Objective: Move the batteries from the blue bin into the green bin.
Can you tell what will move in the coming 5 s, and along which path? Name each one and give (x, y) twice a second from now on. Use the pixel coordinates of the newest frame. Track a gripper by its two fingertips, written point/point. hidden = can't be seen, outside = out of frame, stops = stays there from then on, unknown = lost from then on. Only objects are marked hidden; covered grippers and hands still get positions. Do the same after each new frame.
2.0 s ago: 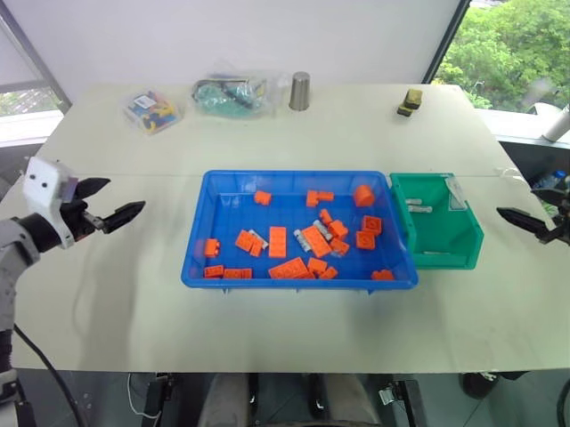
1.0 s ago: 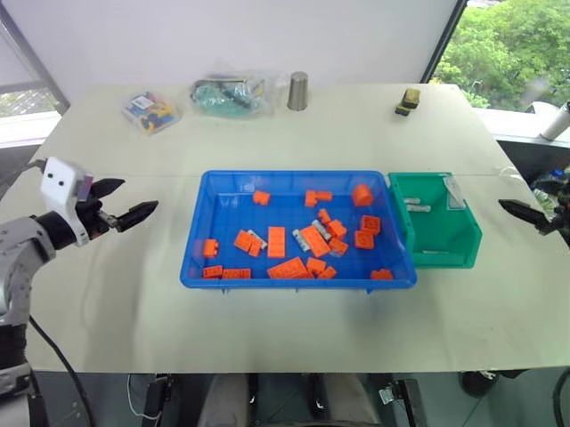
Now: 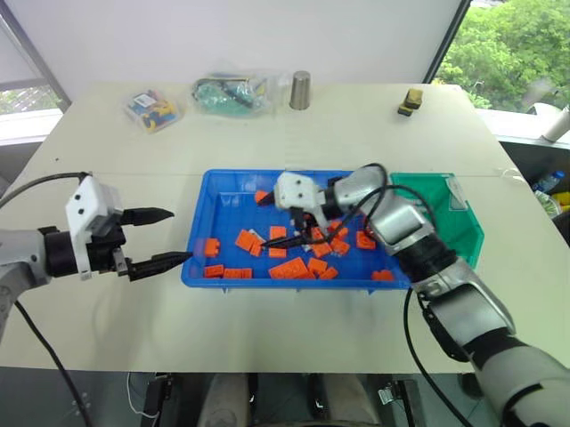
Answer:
grey battery: (257, 238) (255, 239) (253, 239) (252, 238) (250, 239) (248, 238) (247, 239) (291, 209) (379, 186) (411, 221) hidden
grey battery: (302, 240) hidden hidden hidden (292, 240) (290, 240) (291, 240) (295, 240) (301, 240) stops
orange square brick: (245, 240) (242, 241) (240, 242) (216, 256) (212, 258) (209, 260) (210, 259) (215, 257) (221, 255) stops
small orange brick: (256, 248) (254, 249) (251, 249) (226, 240) (218, 239) (216, 240) (217, 240) (221, 238) (227, 236) stops
orange studded brick: (212, 248) (209, 249) (207, 250) (202, 264) (196, 266) (193, 268) (194, 268) (198, 267) (204, 264) stops
long orange brick: (316, 241) (314, 241) (312, 241) (311, 241) (306, 241) (305, 241) (305, 241) (309, 241) (315, 241) stops
small orange brick: (339, 246) (337, 246) (334, 246) (333, 246) (330, 245) (328, 245) (329, 245) hidden (338, 247) stops
left gripper: (175, 214)/(193, 254) (171, 214)/(192, 253) (167, 214)/(190, 252) (164, 207)/(189, 247) (164, 205)/(189, 244) (177, 207)/(197, 246) (181, 206)/(200, 245) (197, 204)/(213, 245) (228, 195)/(241, 238) (244, 190)/(256, 233) (248, 193)/(260, 237)
right gripper: (257, 203)/(260, 246) (248, 212)/(253, 253) (238, 222)/(247, 261) (236, 233)/(240, 254) (228, 216)/(231, 237) (252, 226)/(245, 243) (248, 229)/(242, 244) (288, 205)/(285, 213) (379, 177)/(375, 181) (384, 199)/(381, 210) (303, 204)/(300, 232)

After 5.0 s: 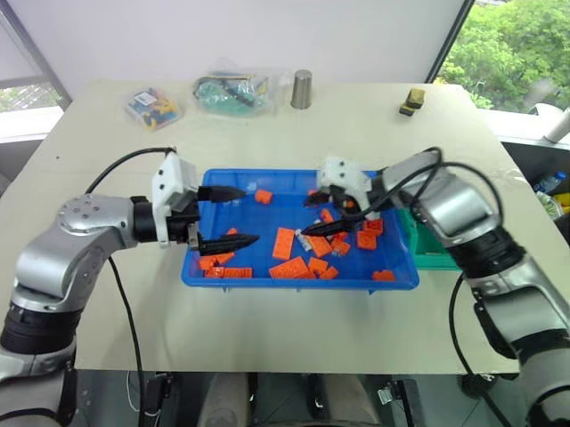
grey battery: (303, 240) (301, 239) (300, 238) (336, 227) (430, 202) (427, 247) (427, 247) hidden hidden hidden (427, 247)
orange square brick: (338, 230) (338, 230) (338, 230) (337, 229) (335, 229) (338, 229) (339, 229) (315, 214) (283, 195) (248, 213) (242, 239)
long orange brick: (317, 241) (316, 241) (316, 240) (315, 239) (313, 239) (315, 238) (315, 238) (311, 239) (306, 240) (308, 240) (310, 240)
left gripper: (248, 193)/(260, 237) (242, 195)/(256, 238) (239, 194)/(255, 237) (244, 190)/(259, 233) (256, 188)/(269, 230) (252, 189)/(265, 232) (246, 192)/(260, 236) (245, 191)/(260, 234) stops
right gripper: (303, 204)/(300, 232) (293, 214)/(303, 248) (291, 224)/(302, 250) (333, 215)/(330, 239) (439, 189)/(412, 208) (368, 159)/(347, 191) (341, 209)/(325, 233) (317, 197)/(305, 217) (285, 184)/(276, 197) (278, 194)/(269, 212) (321, 208)/(307, 232)

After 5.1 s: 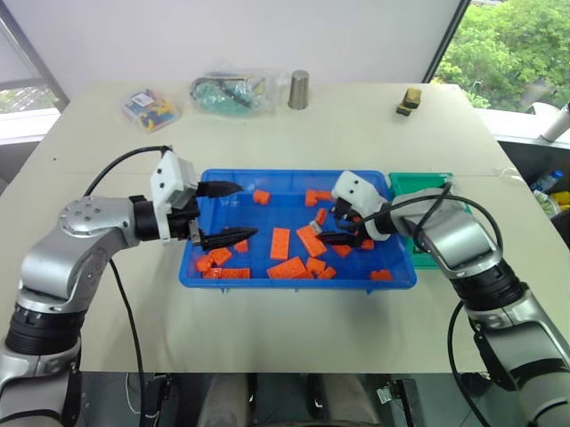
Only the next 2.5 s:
grey battery: (319, 231) (321, 231) (323, 230) (331, 218) (382, 196) (423, 231)
small orange brick: (341, 248) (343, 249) (348, 252) stops
left gripper: (244, 188)/(259, 230) (244, 188)/(259, 230) (243, 188)/(258, 230) (245, 187)/(260, 230) (250, 194)/(261, 239) (253, 196)/(262, 239)
right gripper: (330, 211)/(314, 236) (332, 211)/(317, 235) (333, 213)/(318, 235) (338, 216)/(333, 225) (392, 189)/(384, 201) (448, 197)/(427, 216)

